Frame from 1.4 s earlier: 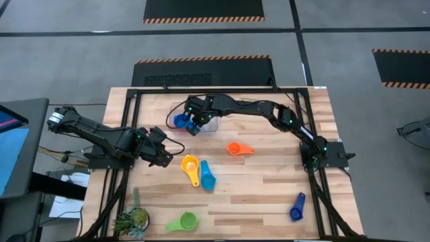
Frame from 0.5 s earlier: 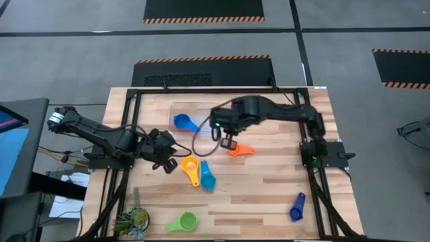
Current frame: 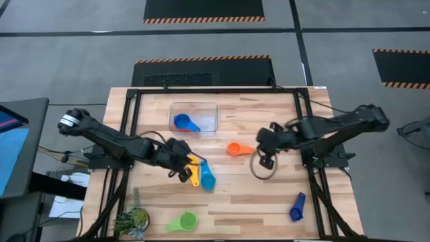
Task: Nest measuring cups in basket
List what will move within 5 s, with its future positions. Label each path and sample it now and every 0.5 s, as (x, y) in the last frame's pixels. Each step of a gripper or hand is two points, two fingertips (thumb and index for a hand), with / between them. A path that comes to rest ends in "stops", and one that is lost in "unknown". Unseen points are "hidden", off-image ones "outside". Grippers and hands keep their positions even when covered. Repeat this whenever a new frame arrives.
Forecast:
turquoise measuring cup: (207, 177) (207, 177) (207, 177) (207, 177) (207, 177) (207, 177) (207, 177) (211, 176) (218, 175) stops
robot's left gripper: (192, 161)/(192, 161) (192, 174)/(192, 174) (194, 169)/(194, 169) (178, 166)/(178, 170) (183, 165)/(179, 172) (188, 165)/(183, 172) (192, 166)/(189, 173) (188, 172)/(188, 173) (189, 162)/(189, 162) (187, 120)/(187, 120) (183, 125)/(183, 125)
robot's right gripper: (256, 149)/(256, 148) (261, 157)/(261, 156) (261, 159)/(261, 159) (258, 154)/(258, 153) (254, 145)/(254, 144) stops

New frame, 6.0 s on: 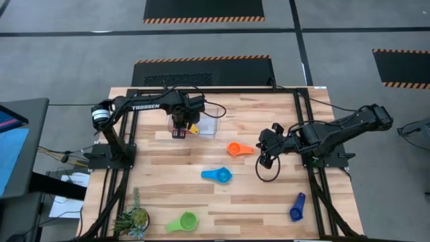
green measuring cup: (183, 222) (183, 222) (183, 222) (183, 222) (183, 222) (183, 222) (186, 218) (193, 193) (198, 167) (197, 166) (195, 165)
human hand: outside outside outside outside outside (393, 47)/(384, 46) (404, 73)/(397, 69) outside outside outside outside
robot's left gripper: (181, 123)/(181, 125) (179, 130)/(180, 133) (181, 174)/(182, 178) (197, 195)/(198, 199) (192, 211)/(193, 216) (188, 218)/(189, 221) (189, 218)/(189, 218) (190, 178)/(190, 178) (186, 174)/(186, 174) (180, 187)/(180, 187) (168, 173)/(168, 173)
robot's right gripper: (255, 146)/(256, 145) (255, 146)/(256, 145) (255, 146)/(256, 145) (253, 147)/(254, 146) (254, 152)/(255, 151) (255, 152)/(255, 151) (254, 152)/(255, 151) (254, 152)/(255, 151) (254, 152)/(255, 151) (250, 152)/(251, 151) (215, 139)/(215, 139)

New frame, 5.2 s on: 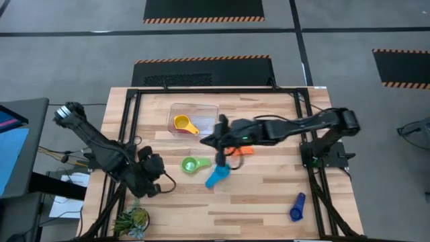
green measuring cup: (195, 164) (195, 164) (195, 164) (195, 164) (195, 164) hidden hidden hidden (184, 112) (184, 115) (185, 118)
robot's left gripper: (165, 172)/(165, 172) (160, 170)/(160, 170) (159, 169)/(159, 169) (160, 168)/(160, 168) (160, 168)/(160, 168) (160, 168)/(160, 168) (160, 168)/(160, 168) (160, 168)/(160, 168) (160, 166)/(160, 166) stops
robot's right gripper: (200, 142)/(200, 141) (183, 151)/(183, 150) (186, 165)/(186, 162) (190, 172)/(187, 162) (193, 174)/(190, 166) (192, 174)/(188, 167) (192, 176)/(189, 170) (191, 165)/(191, 165) (175, 125)/(175, 124) (177, 115)/(177, 115) (178, 119)/(178, 119)

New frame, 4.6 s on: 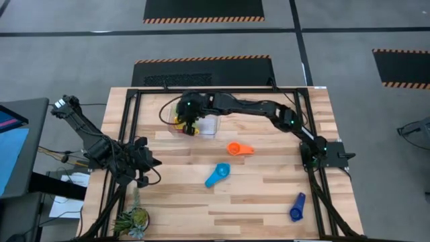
robot's right gripper: (179, 118)/(179, 118) (178, 121)/(178, 121) (179, 124)/(179, 124) (178, 125)/(178, 123) (178, 126)/(178, 123) (179, 127)/(180, 123) (187, 116)/(189, 112) (231, 122)/(234, 117) (244, 133)/(247, 129) (222, 159)/(224, 154) (216, 171)/(217, 166)

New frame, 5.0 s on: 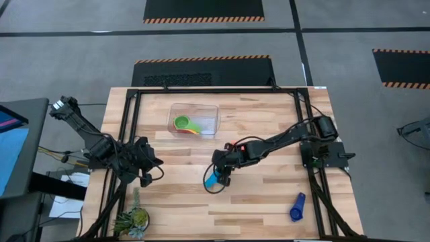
robot's right gripper: (216, 171)/(217, 166) (222, 174)/(223, 170) (222, 168)/(223, 164) (215, 170)/(215, 165) (217, 173)/(218, 168) (217, 166)/(220, 163) (215, 171)/(218, 169) (208, 171)/(211, 168) (217, 169)/(216, 166) (221, 167)/(219, 164) (229, 160)/(228, 157)

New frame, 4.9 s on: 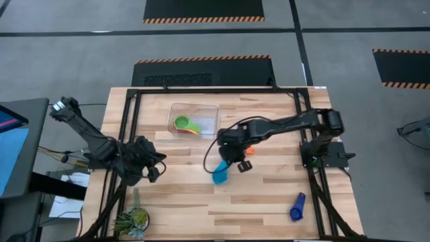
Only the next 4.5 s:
turquoise measuring cup: (221, 172) (221, 172) (221, 172) (221, 172) (221, 172) (221, 172) (221, 172) (221, 173) (220, 172) (207, 154)
robot's right gripper: (229, 162)/(227, 159) (220, 161)/(218, 158) (216, 171)/(212, 162) (210, 176)/(205, 167) (214, 181)/(210, 173) (220, 173)/(216, 165) (217, 174)/(213, 166) (216, 177)/(211, 169) (214, 175)/(211, 169) (202, 159)/(202, 158)

